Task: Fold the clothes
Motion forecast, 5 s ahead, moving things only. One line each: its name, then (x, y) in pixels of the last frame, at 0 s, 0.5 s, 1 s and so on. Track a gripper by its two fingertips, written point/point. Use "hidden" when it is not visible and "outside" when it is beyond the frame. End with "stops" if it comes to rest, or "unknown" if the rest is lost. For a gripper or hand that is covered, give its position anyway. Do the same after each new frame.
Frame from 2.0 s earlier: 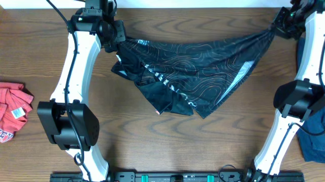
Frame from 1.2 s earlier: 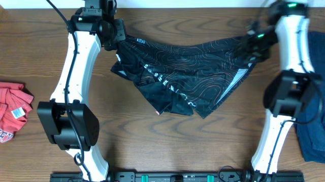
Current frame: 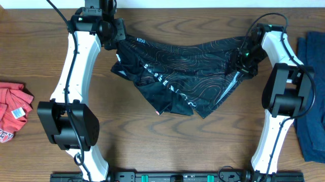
black patterned cycling jersey: (185, 72) (184, 72) (184, 71) (189, 63) (200, 47) (197, 40) (187, 63) (184, 64) (157, 18) (163, 28) (180, 43)
robot's left gripper: (118, 33)/(119, 33) (118, 33)/(119, 33) (118, 33)/(119, 33) (119, 34)/(120, 34) (117, 18)/(118, 17) (94, 9)/(95, 9) (50, 44)/(51, 44) (91, 3)/(92, 3) outside outside (132, 35)/(133, 34)
robot's right gripper: (226, 74)/(236, 79) (225, 71)/(232, 75) (229, 74)/(229, 74) (268, 28)/(268, 28) (313, 4)/(313, 4) outside outside (314, 2)/(314, 2) outside outside (254, 29)/(254, 29)

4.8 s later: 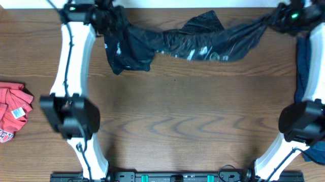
robot's left gripper: (125, 20)/(126, 20) (135, 38)/(135, 38) (127, 18)/(136, 15) (133, 36)/(145, 32) (144, 48)/(156, 45) (147, 45)/(152, 44) (141, 46)/(159, 41) (145, 44)/(156, 41) (150, 48)/(152, 48) (151, 44)/(152, 44) (137, 21)/(137, 21)
robot's right gripper: (265, 18)/(265, 18) (254, 31)/(254, 31) (254, 31)/(254, 31) (254, 31)/(254, 31) (253, 31)/(253, 31) (253, 31)/(253, 31) (253, 31)/(253, 31) (252, 31)/(252, 31) (248, 31)/(248, 31) (248, 30)/(248, 30) (254, 27)/(254, 27)

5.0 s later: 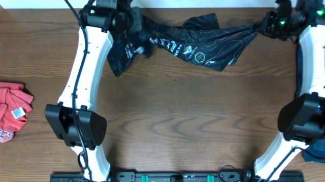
black patterned cycling jersey: (180, 43) (188, 34) (188, 28) (184, 52) (184, 53) (184, 49) (185, 44) (189, 43) (198, 67) (195, 64) (187, 67)
robot's left gripper: (137, 21)/(137, 21) (134, 31)/(135, 31) (101, 1)/(102, 1) (74, 17)/(75, 18) (110, 15)/(111, 15) (129, 27)/(129, 27) (115, 15)/(116, 15) (89, 21)/(90, 22) (104, 15)/(105, 15) (139, 24)/(140, 25) (141, 27)/(149, 29)
robot's right gripper: (254, 27)/(254, 27) (299, 0)/(299, 0) outside outside outside outside outside outside outside (279, 12)/(279, 12) (255, 11)/(272, 17)

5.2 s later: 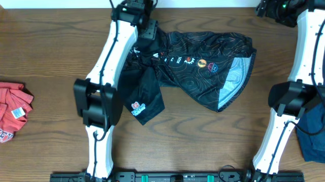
black patterned cycling jersey: (183, 68) (181, 69) (181, 69) (181, 69) (180, 69) (179, 70) (171, 73) (162, 75) stops
robot's left gripper: (134, 27)/(151, 31) (102, 26)/(123, 28) (118, 68)/(135, 69) (125, 103)/(144, 102) (132, 109)/(137, 108) (125, 107)/(125, 107) (99, 114)/(99, 113) (95, 115)/(96, 115) stops
robot's right gripper: (256, 10)/(277, 18) (281, 11)/(311, 20) (238, 44)/(263, 50) (224, 54)/(247, 59) (218, 56)/(240, 61) (213, 58)/(236, 63) (212, 58)/(235, 62) (210, 87)/(229, 90) (198, 93)/(213, 95) (199, 91)/(199, 91) (219, 63)/(219, 63)

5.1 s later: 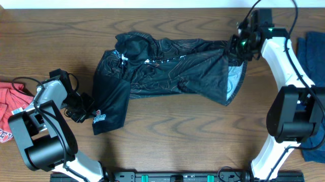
robot's left gripper: (96, 115)/(96, 115) (96, 115)/(96, 115) (96, 115)/(96, 115) (96, 116)/(96, 115) (96, 116)/(96, 115) (96, 116)/(96, 115) (96, 116)/(96, 115) (96, 116)/(96, 115) (97, 116)/(97, 115) (100, 115)/(101, 115) (103, 112)/(103, 111)
robot's right gripper: (224, 53)/(224, 53) (220, 19)/(220, 19) (218, 17)/(222, 17) (209, 48)/(218, 50) (204, 53)/(212, 55) (217, 53)/(224, 56) (214, 51)/(221, 54) (216, 53)/(216, 53) (235, 44)/(235, 44) (240, 61)/(240, 61) (235, 85)/(235, 85)

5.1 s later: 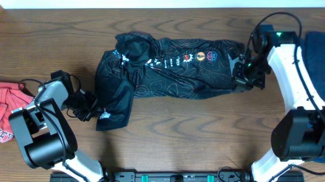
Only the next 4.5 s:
black patterned cycling jersey: (166, 74) (166, 73) (165, 69) (160, 68) (133, 78) (113, 85) stops
robot's left gripper: (104, 112)/(104, 111) (102, 104)/(102, 104) (86, 89)/(86, 89) (79, 81)/(79, 80) (61, 53)/(61, 52) (79, 51)/(79, 51) (87, 50)/(87, 50) stops
robot's right gripper: (234, 89)/(234, 89) (233, 89)/(233, 89) (233, 82)/(233, 82) (284, 26)/(284, 26) (317, 18)/(317, 18) (218, 55)/(236, 58) (181, 82)/(194, 82) (176, 99)/(191, 99) (162, 99)/(175, 98) (164, 95)/(177, 94)

